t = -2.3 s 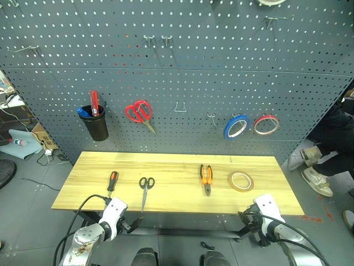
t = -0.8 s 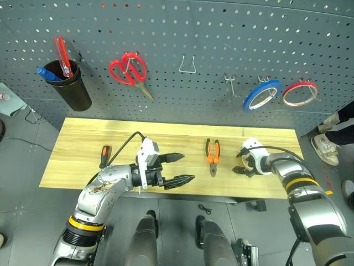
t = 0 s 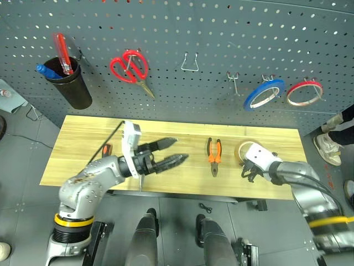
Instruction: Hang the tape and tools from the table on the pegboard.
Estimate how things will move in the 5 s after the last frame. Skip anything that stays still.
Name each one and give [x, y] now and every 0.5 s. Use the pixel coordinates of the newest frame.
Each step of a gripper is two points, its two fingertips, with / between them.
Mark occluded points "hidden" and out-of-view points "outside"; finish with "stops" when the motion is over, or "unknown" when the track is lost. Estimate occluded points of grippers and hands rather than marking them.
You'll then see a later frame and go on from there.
yellow tape roll: [248, 152] [241, 107] [235, 97] [225, 96] [230, 93] [235, 88] [228, 88] [235, 86] [236, 87] [238, 88] [239, 89]
orange-handled pliers: [214, 156] [214, 157] [216, 158] [211, 156] [213, 156] [214, 154] [215, 151] [201, 122] [201, 82] [201, 41] [202, 38]
orange and black screwdriver: [104, 164] [105, 167] [107, 168] [101, 167] [103, 163] [103, 161] [101, 160] [105, 159] stops
left gripper: [178, 139]/[189, 155] [166, 114]/[175, 121] [161, 110]/[169, 115] [151, 147]/[160, 156] [144, 160]/[155, 169] [143, 160]/[155, 169] [142, 159]/[155, 168] [139, 130]/[149, 137] [135, 106]/[146, 110] [131, 81]/[142, 82] [131, 78]/[143, 78]
right gripper: [242, 163]/[247, 158] [229, 125]/[235, 120] [223, 129]/[234, 113] [211, 151]/[225, 135] [210, 151]/[222, 143] [209, 151]/[221, 145] [209, 149]/[217, 146] [193, 126]/[208, 120] [191, 86]/[210, 78] [189, 46]/[212, 37] [186, 42]/[213, 28]

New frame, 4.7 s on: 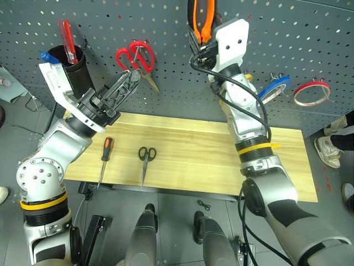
yellow tape roll: [238, 88] [239, 89] hidden [235, 89] [234, 88] [231, 88] [230, 86] [230, 84] [229, 81] [228, 79] [231, 86]
orange-handled pliers: [201, 25] [202, 43] [201, 46] [197, 45] [195, 45] [194, 44] [194, 42] [193, 39] [191, 35] [188, 32] [194, 41]
black-handled scissors: [146, 163] [146, 162] [146, 162] [145, 163] [144, 163] [144, 163] [144, 162] [143, 161] [142, 160] [140, 158] [128, 99]
orange and black screwdriver: [105, 158] [107, 157] [105, 158] [104, 158] [103, 158] [103, 158] [103, 158] [101, 157] [100, 157] [97, 157] hidden
left gripper: [129, 71]/[141, 70] [132, 88]/[144, 90] [132, 131]/[149, 135] [131, 164]/[150, 164] [134, 170]/[147, 170] [135, 170]/[142, 171] [136, 166]/[143, 167] [135, 166]/[146, 166] [136, 164]/[144, 165] [137, 162]/[141, 162] [125, 108]/[130, 110]
right gripper: [189, 30]/[213, 20] [187, 55]/[214, 39] [195, 104]/[216, 85] [193, 154]/[201, 131] [189, 161]/[194, 135] [189, 162]/[194, 135] [188, 161]/[194, 135] [188, 158]/[194, 132] [188, 155]/[194, 131] [186, 154]/[194, 129] [179, 78]/[196, 51]

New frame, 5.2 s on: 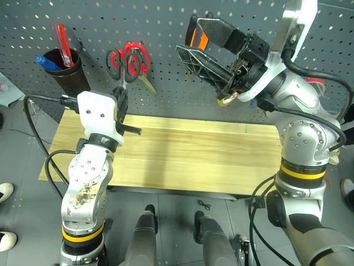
yellow tape roll: [232, 89] [230, 94] [229, 96] [228, 95] [236, 83] [240, 74] [238, 70] [241, 70] [248, 71] hidden hidden
orange-handled pliers: [196, 45] [196, 53] [194, 57] [193, 55] [197, 37] [198, 23] [194, 19] [199, 19] [216, 26] [227, 37] [222, 38]
black-handled scissors: [123, 75] [131, 75] [137, 80] [134, 76] [136, 62] [134, 49] [129, 44] [131, 43] [145, 45] [157, 53] [155, 55]
orange and black screwdriver: hidden hidden hidden hidden hidden [99, 151] [96, 151] [96, 133] [83, 72] [67, 23] [78, 26]
left gripper: [120, 87]/[126, 89] [127, 86]/[133, 87] [125, 90]/[144, 92] [109, 100]/[148, 104] [94, 128]/[123, 131] [87, 145]/[108, 146] [91, 144]/[105, 145] [91, 127]/[102, 129] [76, 62]/[87, 64] [56, 2]/[68, 4] [61, 1]/[79, 2]
right gripper: [176, 47]/[197, 19] [174, 46]/[196, 18] [178, 52]/[199, 23] [175, 75]/[194, 46] [153, 116]/[167, 88] [144, 142]/[155, 116] [152, 143]/[163, 119] [158, 132]/[169, 107] [160, 82]/[175, 59] [156, 31]/[177, 12] [161, 30]/[184, 10]

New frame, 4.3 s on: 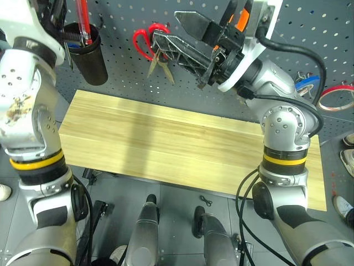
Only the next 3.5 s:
yellow tape roll: hidden hidden hidden [244, 89] [243, 90] [241, 90] [241, 92] [241, 95]
orange-handled pliers: [230, 36] [224, 38] [219, 39] [214, 41] [213, 43] [212, 45] [211, 49] [210, 54]
black-handled scissors: [158, 52] [156, 54] [154, 57] [151, 59] [153, 62] [151, 63] [153, 66] [156, 70]
orange and black screwdriver: [62, 22] [73, 25] [85, 28] [94, 31] [96, 32] [98, 34] [102, 38] [107, 44]
left gripper: [54, 3]/[64, 4] [59, 2]/[75, 3] [65, 1]/[86, 1] [63, 0]/[90, 0] [58, 4]/[86, 0] [71, 28]/[106, 30] [97, 74]/[130, 82] [119, 118]/[149, 131]
right gripper: [154, 32]/[175, 13] [159, 31]/[181, 11] [164, 30]/[187, 8] [169, 33]/[193, 12] [166, 42]/[189, 18] [172, 51]/[193, 29] [186, 90]/[206, 71] [202, 141]/[222, 126]

